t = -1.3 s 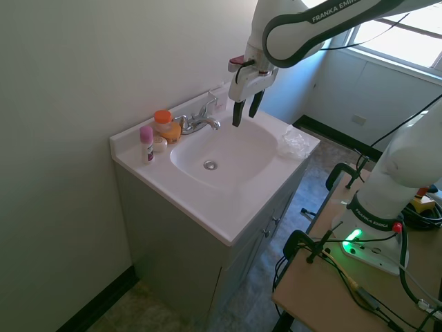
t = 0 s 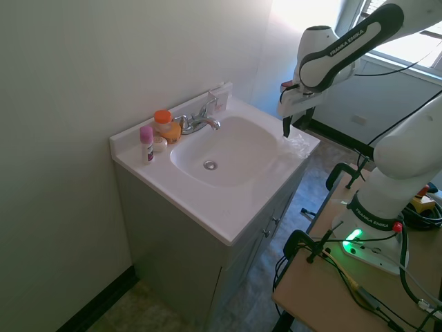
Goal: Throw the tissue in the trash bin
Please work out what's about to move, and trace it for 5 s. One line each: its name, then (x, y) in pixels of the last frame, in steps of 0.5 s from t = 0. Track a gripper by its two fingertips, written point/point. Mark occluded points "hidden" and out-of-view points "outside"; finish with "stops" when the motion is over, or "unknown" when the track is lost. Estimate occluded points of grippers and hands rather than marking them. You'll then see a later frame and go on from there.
crumpled white tissue: (294, 144) (294, 145) (294, 144) (294, 143) (298, 125) (302, 106) (303, 93) (291, 108) (281, 120) hidden hidden
robot gripper: (286, 137)/(303, 129) (284, 151)/(301, 143) (283, 149)/(296, 143) (285, 146)/(292, 142) (291, 123)/(297, 121) (298, 100)/(302, 100) (302, 82)/(305, 84) (289, 99)/(292, 100) (279, 111)/(282, 111) (276, 111)/(282, 113) (276, 94)/(289, 96)

